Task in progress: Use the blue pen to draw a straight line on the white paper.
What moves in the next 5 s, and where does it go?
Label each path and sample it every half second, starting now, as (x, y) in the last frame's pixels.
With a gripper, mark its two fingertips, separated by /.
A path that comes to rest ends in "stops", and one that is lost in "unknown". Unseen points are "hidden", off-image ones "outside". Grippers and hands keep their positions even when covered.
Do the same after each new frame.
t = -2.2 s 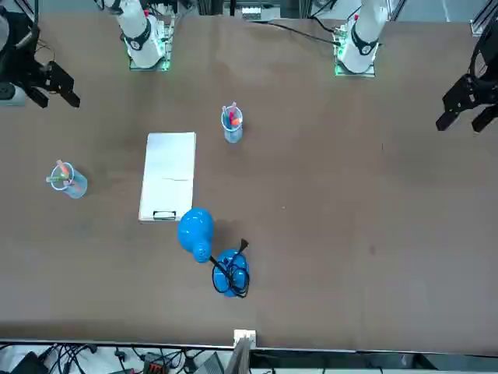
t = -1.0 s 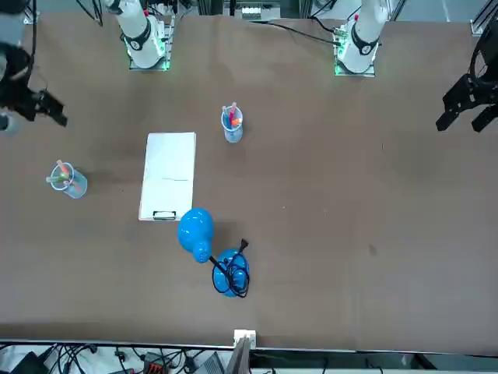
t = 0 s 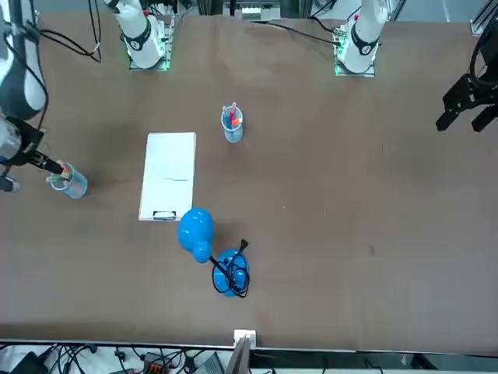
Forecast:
left gripper: (49, 170)/(61, 171) (62, 175)/(72, 178) (65, 177)/(75, 182) stops

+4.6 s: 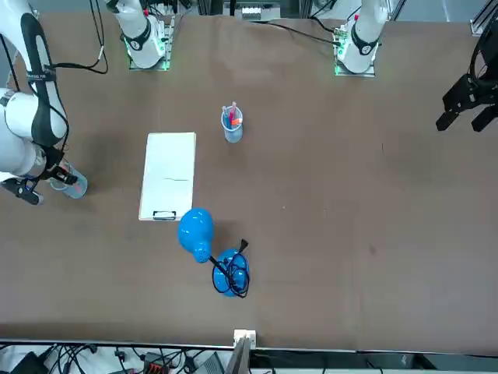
blue pen: (66, 185) (66, 185) (68, 185) (68, 185) (67, 185) (63, 183) (52, 173) (44, 161) (56, 153) (83, 148) (109, 146)
left gripper: (67, 178)/(77, 182) (67, 178)/(76, 183) (69, 179)/(75, 182) (70, 182)/(72, 184) (68, 183)/(71, 185) (63, 182)/(65, 184) (52, 172)/(54, 174) (44, 161)/(46, 161) (56, 153)/(58, 151) (81, 148)/(85, 145) (107, 146)/(111, 144)

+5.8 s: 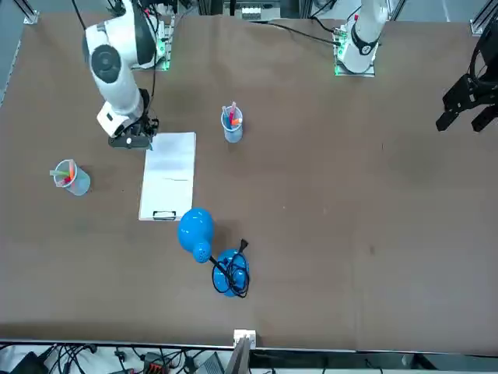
blue pen: (147, 143) (153, 145) (158, 147) (162, 149) (165, 151) (167, 152) (173, 153) (177, 152) (179, 152) hidden (137, 144)
left gripper: (146, 143)/(150, 143) (151, 145)/(156, 145) (157, 147)/(161, 147) (160, 149)/(165, 149) (163, 151)/(168, 150) (166, 152)/(171, 152) (171, 153)/(176, 152) (175, 152)/(180, 151) (176, 151)/(181, 150) (166, 147)/(170, 146) (136, 145)/(141, 143)

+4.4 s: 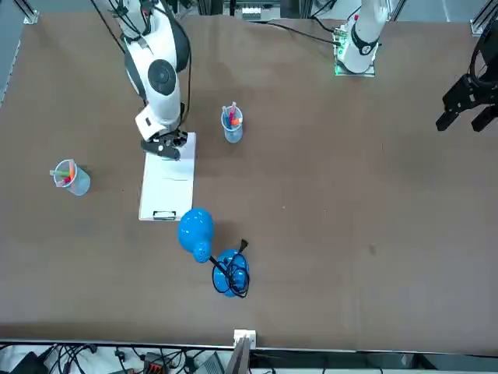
blue pen: hidden (148, 143) (106, 146) (66, 149) (45, 157) (45, 163) (50, 169) (55, 174) (61, 176) (63, 178) (66, 179)
left gripper: (172, 148)/(177, 147) (146, 144)/(151, 143) (105, 147)/(110, 145) (66, 151)/(71, 148) (44, 158)/(49, 155) (42, 164)/(47, 160) (46, 169)/(51, 165) (51, 174)/(55, 170) (55, 176)/(61, 172) (58, 178)/(63, 175) (60, 179)/(67, 175)

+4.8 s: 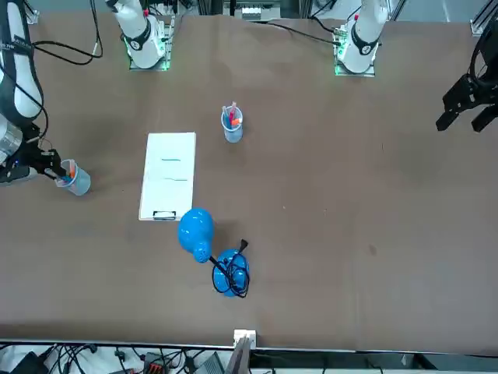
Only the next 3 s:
left gripper: (59, 179)/(65, 175) (61, 179)/(68, 175) (53, 179)/(70, 174) (40, 182)/(64, 174) (29, 180)/(56, 171) (32, 168)/(61, 161) (31, 145)/(63, 141)

